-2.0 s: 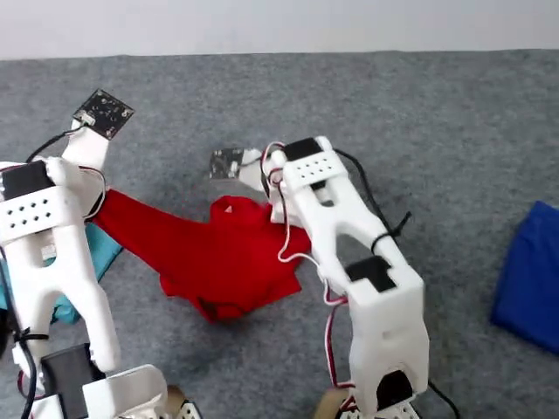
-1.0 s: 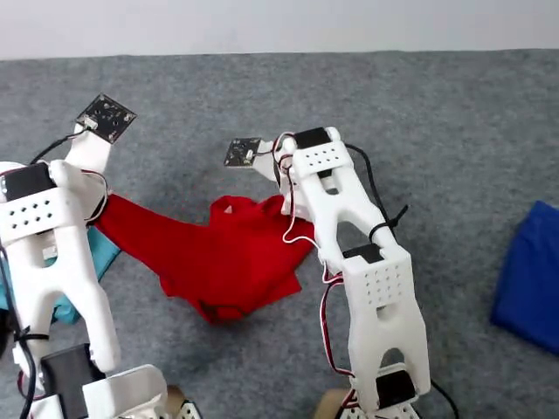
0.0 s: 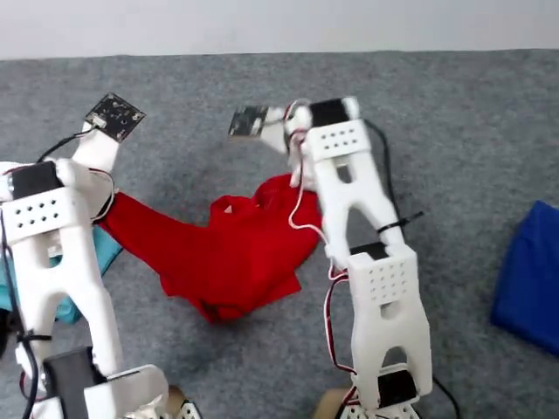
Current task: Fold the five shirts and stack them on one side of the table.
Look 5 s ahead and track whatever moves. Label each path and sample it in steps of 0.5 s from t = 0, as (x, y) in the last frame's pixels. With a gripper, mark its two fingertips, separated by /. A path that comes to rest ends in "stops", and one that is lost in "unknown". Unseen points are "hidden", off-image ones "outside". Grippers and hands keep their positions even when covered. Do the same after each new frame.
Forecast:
red printed T-shirt: (227, 247) (243, 199) (253, 176) (267, 204) (281, 231) (296, 247) (312, 214) (311, 194) (305, 190) (304, 190) (304, 197)
left gripper: (95, 204)/(101, 209) (118, 136)/(126, 141) (104, 119)/(114, 121) (94, 103)/(105, 108) (83, 88)/(97, 95) (80, 78)/(94, 86) (103, 90)/(114, 93) (142, 100)/(151, 102) (168, 102)/(175, 105) (176, 98)/(184, 102) (179, 108)/(186, 113)
right gripper: (300, 185)/(302, 179) (358, 107)/(363, 102) (401, 72)/(408, 66) (457, 111)/(462, 105) (514, 150)/(516, 144) (555, 166)/(557, 158) (537, 86)/(550, 76) (482, 55)/(494, 48) (443, 57)/(451, 52) (431, 58)/(439, 53) (423, 77)/(430, 73)

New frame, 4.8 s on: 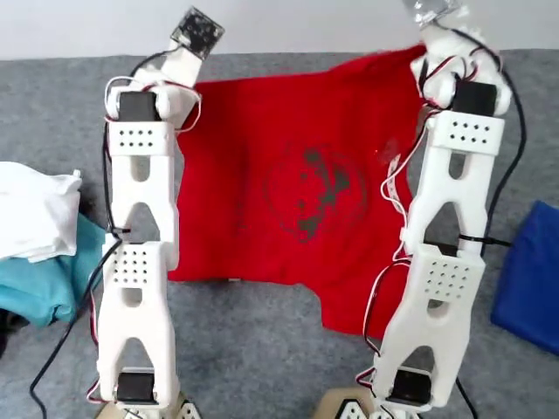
red printed T-shirt: (304, 190) (304, 208) (304, 225) (307, 238) (309, 245) (309, 246) (308, 228) (307, 206) (306, 204) (307, 233) (309, 244)
left gripper: (182, 96)/(189, 100) (175, 127)/(182, 131) (169, 158)/(175, 162) (175, 198)/(180, 203) (180, 231)/(183, 237) (180, 230)/(183, 237) (183, 179)/(188, 184) (187, 117)/(193, 122) (187, 107)/(193, 111) (181, 175)/(186, 180) (179, 219)/(183, 224)
right gripper: (425, 58)/(431, 54) (422, 105)/(428, 100) (419, 151)/(425, 146) (423, 197)/(429, 193) (425, 233)/(431, 229) (428, 241)/(434, 236) (434, 191)/(440, 187) (439, 128)/(447, 125) (439, 124)/(446, 120) (428, 206)/(435, 202) (418, 267)/(423, 263)

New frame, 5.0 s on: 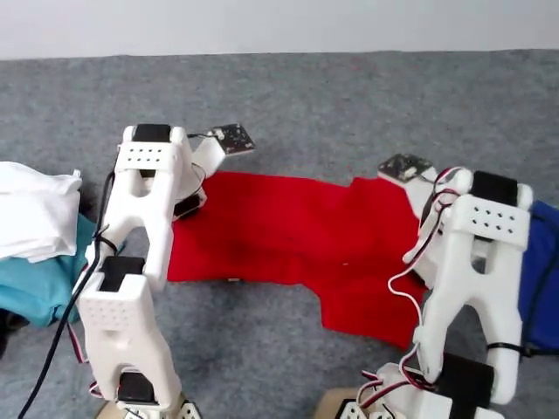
left gripper: (179, 219)/(183, 224) (180, 223)/(183, 229) (179, 233)/(183, 243) (173, 217)/(182, 228) (168, 202)/(180, 214) (170, 193)/(184, 205) (183, 195)/(197, 204) (185, 195)/(199, 202) (163, 186)/(176, 191) (158, 158)/(172, 162) (225, 206)/(236, 217)
right gripper: (418, 267)/(423, 263) (416, 274)/(421, 270) (414, 278)/(424, 271) (408, 253)/(419, 245) (401, 227)/(414, 219) (395, 207)/(409, 200) (391, 198)/(403, 192) (398, 190)/(411, 186) (409, 182)/(421, 179) (418, 159)/(431, 155) (449, 174)/(462, 171)

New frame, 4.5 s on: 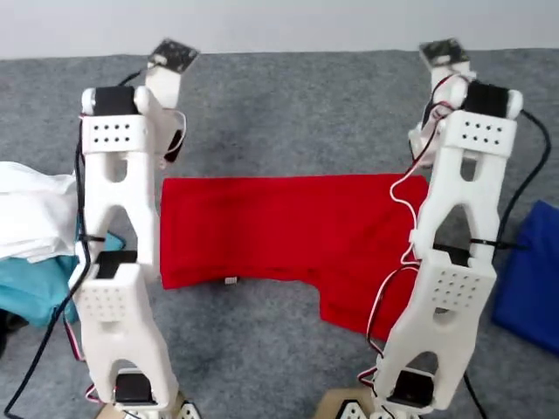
red printed T-shirt: (302, 242) (302, 242) (302, 242) (302, 242) (302, 242) (302, 242) (302, 241) (301, 238) (298, 231) (296, 227) (295, 226)
left gripper: (158, 158)/(172, 162) (225, 206)/(236, 217) (293, 253)/(300, 272) (360, 301)/(363, 327) (364, 304)/(365, 332) (363, 311)/(357, 339) (363, 312)/(359, 327) (365, 299)/(365, 306) (358, 267)/(359, 274) (346, 235)/(349, 242) (345, 220)/(349, 229)
right gripper: (418, 159)/(431, 155) (449, 174)/(462, 171) (480, 189)/(494, 187) (512, 204)/(525, 203) (507, 203)/(521, 202) (504, 203)/(518, 202) (503, 203)/(516, 202) (502, 203)/(515, 203) stops

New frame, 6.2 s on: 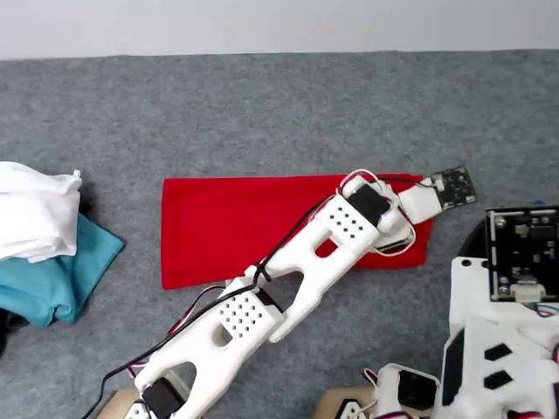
left gripper: (376, 233)/(382, 249) (378, 236)/(383, 252) (374, 233)/(380, 248) (368, 230)/(374, 244) (360, 225)/(367, 239) (339, 219)/(348, 232) (267, 204)/(279, 214) (195, 189)/(209, 195) (152, 189)/(171, 193) (155, 211)/(179, 216) (157, 233)/(187, 240)
right gripper: (496, 215)/(509, 213) (496, 215)/(509, 213) (496, 215)/(509, 213) (493, 219)/(506, 217) (487, 228)/(500, 226) (480, 237)/(493, 235) (475, 241)/(488, 239) (470, 245)/(483, 244) (471, 249)/(484, 248) (479, 253)/(492, 252) (487, 257)/(501, 256)

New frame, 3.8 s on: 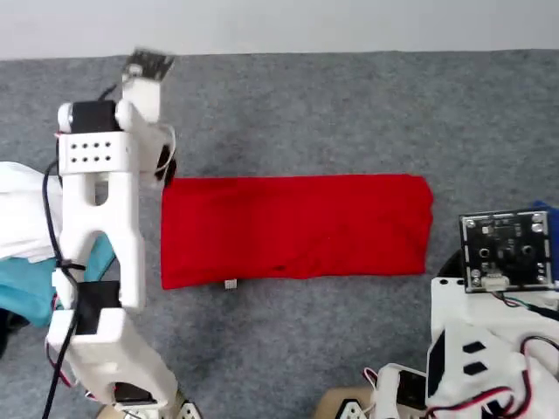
red printed T-shirt: (295, 228) (295, 228) (295, 228) (294, 228) (290, 226) (286, 224) (288, 225) (297, 228) (307, 230) (313, 232) (313, 232)
left gripper: (151, 180)/(168, 184) (154, 202)/(176, 207) (156, 224)/(184, 230) (161, 237)/(192, 244) (176, 214)/(198, 220) (192, 191)/(204, 196) (219, 182)/(227, 187) (266, 192)/(276, 201) (312, 203)/(325, 215) (317, 200)/(332, 213) (303, 209)/(316, 219)
right gripper: (467, 248)/(480, 246) (476, 252)/(489, 250) (484, 255)/(497, 254) (491, 258)/(504, 258) stops

